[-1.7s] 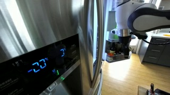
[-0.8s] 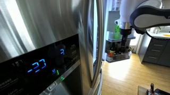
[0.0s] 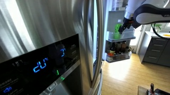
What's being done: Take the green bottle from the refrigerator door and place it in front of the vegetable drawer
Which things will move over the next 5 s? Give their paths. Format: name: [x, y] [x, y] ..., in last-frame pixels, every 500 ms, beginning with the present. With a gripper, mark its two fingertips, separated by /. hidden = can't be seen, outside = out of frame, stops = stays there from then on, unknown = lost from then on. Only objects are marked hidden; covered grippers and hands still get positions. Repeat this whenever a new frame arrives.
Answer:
green bottle: [118, 30] [118, 30] [118, 30] [118, 30] [118, 30] [118, 30] [118, 30] [117, 29] [117, 28] [117, 26] [119, 25]
gripper: [128, 28]/[121, 33] [128, 28]/[121, 33] [129, 28]/[122, 32] [128, 25]/[120, 29] [126, 25]/[119, 29] [125, 26]/[117, 29] [123, 26]/[116, 29] [121, 26]/[116, 29] [121, 23]/[116, 27] [119, 20]/[115, 26] [118, 19]/[116, 26]

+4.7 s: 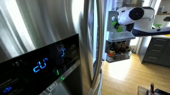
green bottle: [117, 25] [120, 25] [122, 25] [120, 28] [116, 32] [111, 37] [106, 38] [102, 39] hidden hidden hidden
gripper: [118, 20]/[115, 26] [119, 18]/[117, 25] [121, 16]/[120, 23] [123, 20]/[122, 28] [123, 23]/[121, 30] [112, 30]/[109, 36] [104, 34]/[101, 38] [103, 33]/[100, 38] [92, 39]/[89, 42] [87, 47]/[84, 51] [85, 50]/[83, 54]

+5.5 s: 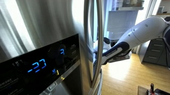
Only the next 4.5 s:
gripper: [86, 53]/[83, 57] [85, 53]/[82, 57] [84, 55]/[82, 59] [85, 53]/[82, 58] [87, 49]/[83, 53] [88, 46]/[84, 50] [88, 42]/[83, 45] [93, 40]/[87, 44] [99, 38]/[93, 41] [107, 36]/[101, 38]

